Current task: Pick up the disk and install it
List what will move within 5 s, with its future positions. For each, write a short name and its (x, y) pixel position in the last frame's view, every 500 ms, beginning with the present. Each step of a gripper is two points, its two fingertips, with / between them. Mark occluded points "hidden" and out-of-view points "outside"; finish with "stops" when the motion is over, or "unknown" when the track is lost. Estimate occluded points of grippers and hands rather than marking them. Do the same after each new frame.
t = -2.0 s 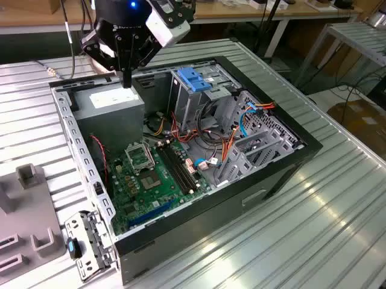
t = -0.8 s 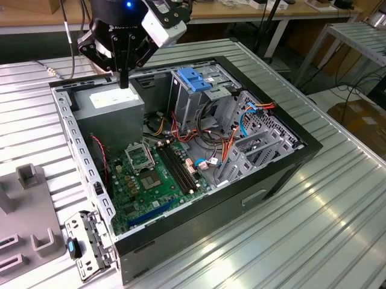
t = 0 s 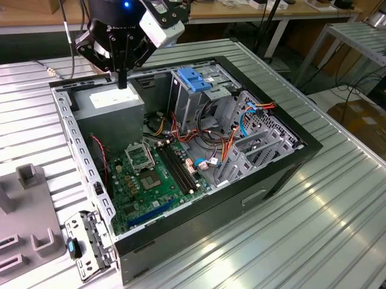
gripper: (124, 87)/(124, 87) (123, 88)/(123, 88) (122, 88)/(122, 88) (122, 88)/(121, 88) (121, 88)/(121, 88) (120, 88)/(120, 88) (119, 88)/(119, 89) (119, 89)/(118, 89) (117, 89)/(117, 89) stops

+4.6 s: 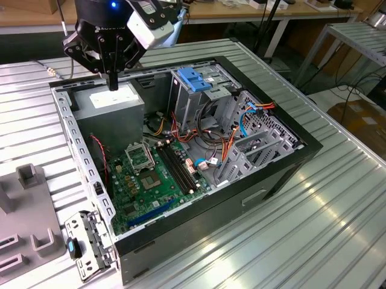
gripper: (116, 89)/(116, 89) (115, 89)/(114, 90) (113, 90)/(113, 90) (112, 90)/(112, 90) (111, 90)/(110, 90) (109, 91)/(109, 91) (107, 91)/(107, 91) (105, 91)/(105, 91) (104, 92)/(103, 92) (102, 92)/(102, 92) (100, 93)/(100, 93)

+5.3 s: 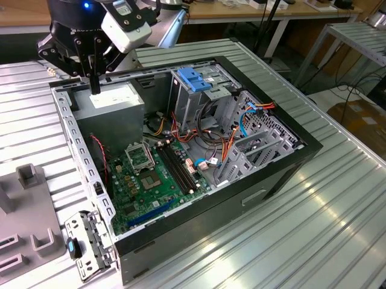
gripper: (99, 93)/(98, 93) (96, 93)/(96, 94) (94, 94)/(94, 94) (91, 94)/(91, 95) (89, 95)/(88, 95) (86, 96)/(86, 96) (83, 96)/(83, 96) (80, 97)/(80, 97) (78, 97)/(78, 97) (76, 98)/(75, 98) (73, 98)/(73, 98)

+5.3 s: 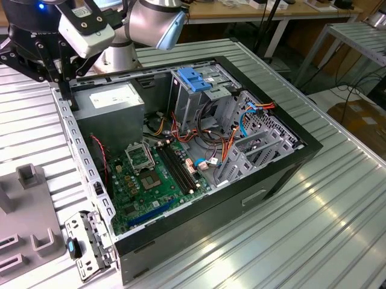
gripper: (71, 99)/(71, 99) (68, 100)/(68, 100) (66, 100)/(65, 100) (62, 101)/(62, 101) (59, 102)/(58, 102) (56, 102)/(56, 102) (54, 103)/(53, 103) (52, 103)/(51, 103) (49, 104)/(48, 104) (46, 104)/(46, 104) (43, 105)/(43, 105)

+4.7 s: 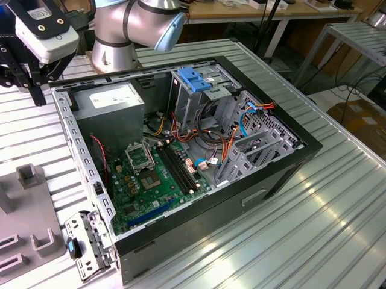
gripper: (45, 105)/(45, 105) (42, 105)/(41, 105) (39, 106)/(39, 106) (37, 106)/(37, 107) (35, 107)/(35, 107) (33, 107)/(33, 107) (32, 108)/(31, 108) (30, 108)/(29, 108) (27, 109)/(27, 109) (25, 109)/(25, 109) (22, 110)/(22, 110)

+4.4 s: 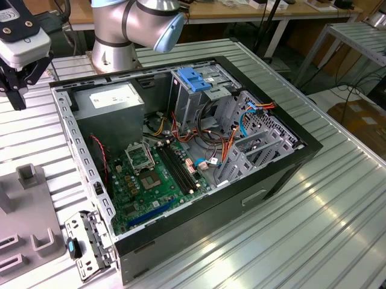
gripper: (26, 109)/(25, 109) (22, 110)/(22, 110) (21, 110)/(20, 110) (18, 111)/(17, 111) (16, 112)/(15, 112) (13, 112)/(13, 112) (10, 113)/(10, 113) (8, 113)/(7, 114) (4, 114)/(3, 115) (0, 115)/outside outside

